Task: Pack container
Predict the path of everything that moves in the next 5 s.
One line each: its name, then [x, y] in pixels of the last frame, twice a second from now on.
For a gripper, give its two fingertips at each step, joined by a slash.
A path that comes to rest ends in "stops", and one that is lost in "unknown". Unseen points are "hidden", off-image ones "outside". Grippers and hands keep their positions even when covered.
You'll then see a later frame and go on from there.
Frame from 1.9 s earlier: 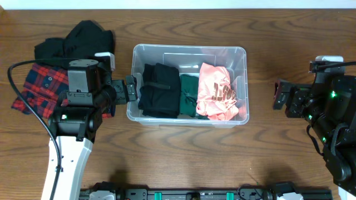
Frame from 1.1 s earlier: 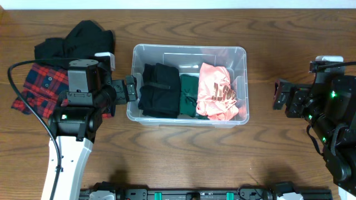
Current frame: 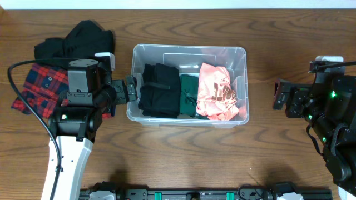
robot's left gripper: [105, 83]/[135, 80] [105, 83]/[135, 80] [105, 83]/[135, 80] [105, 83]/[135, 80] [105, 83]/[135, 80] [105, 83]/[135, 80] [105, 83]/[135, 80] [105, 83]/[135, 80] [99, 83]/[129, 80] [49, 116]/[82, 98] [32, 133]/[51, 104]

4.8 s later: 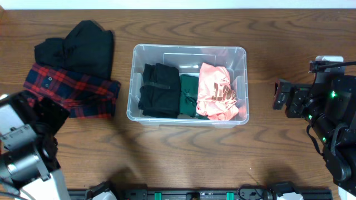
red and navy plaid shirt: [70, 92] [70, 92] [70, 92] [70, 92] [70, 92] [70, 92] [70, 92] [72, 89] [79, 74] [86, 60] [111, 49]
robot's left gripper: [27, 136]/[50, 107] [40, 130]/[57, 102] [40, 125]/[57, 98] [37, 128]/[53, 101] [46, 128]/[57, 103] [49, 122]/[58, 99] [36, 127]/[42, 104] [46, 109]/[52, 90] [55, 105]/[56, 103] [40, 83]/[41, 82] [95, 50]/[96, 49]

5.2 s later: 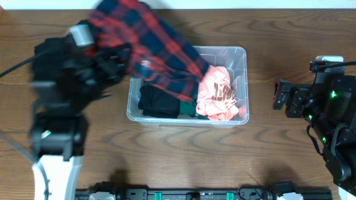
red and navy plaid shirt: [149, 50] [199, 60] [188, 78] stops
large black garment: [77, 56] [77, 56] [77, 56] [77, 56] [77, 56] [77, 56] [77, 56] [77, 56] [77, 56] [78, 54] [91, 49]
robot's left gripper: [133, 48]/[135, 47] [190, 56]/[192, 55] [165, 84]/[176, 79] [159, 81]/[173, 77] [145, 75]/[156, 75] [146, 78]/[162, 78] [61, 61]/[84, 48] [27, 83]/[35, 65] [36, 86]/[41, 70] [49, 74]/[54, 61] [62, 66]/[62, 65]

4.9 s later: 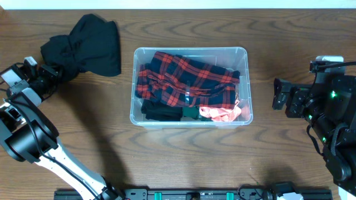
large black garment: [84, 48] [120, 53] [156, 58] [196, 62] [221, 60] [212, 75] [203, 82] [199, 84] [198, 85] stops
robot's left gripper: [60, 67]/[61, 66] [63, 54]/[63, 53] [86, 26]/[87, 26] [196, 45]/[197, 45] [231, 38]/[231, 38] [204, 66]/[204, 66] [181, 92]/[183, 92] [157, 90]/[170, 92] [171, 77]/[183, 81] [171, 93]/[182, 96] [188, 58]/[200, 60]

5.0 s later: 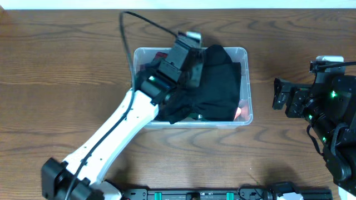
robot's left gripper: [188, 58]/[200, 60] [203, 69]/[213, 71] [199, 72]/[210, 75] [173, 96]/[185, 100] [171, 101]/[184, 103] [202, 53]/[215, 57] [205, 69]/[216, 72] [180, 69]/[196, 74] [116, 84]/[138, 86] [51, 127]/[93, 116] [50, 129]/[92, 118]

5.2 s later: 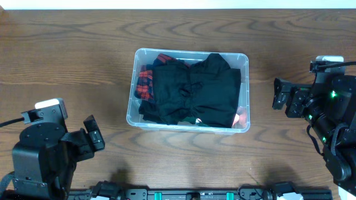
robot's left gripper: [50, 129]/[92, 118] [50, 129]/[92, 118] [50, 129]/[92, 118] [50, 129]/[92, 118] [50, 129]/[92, 118] [50, 129]/[92, 118] [50, 129]/[92, 118] [48, 129]/[90, 118] [51, 128]/[92, 119] [86, 132]/[119, 129] [96, 134]/[126, 131]
robot's right gripper: [277, 80]/[316, 82] [277, 83]/[316, 84] [291, 103]/[332, 107] [268, 124]/[300, 126] [260, 126]/[289, 128] stops

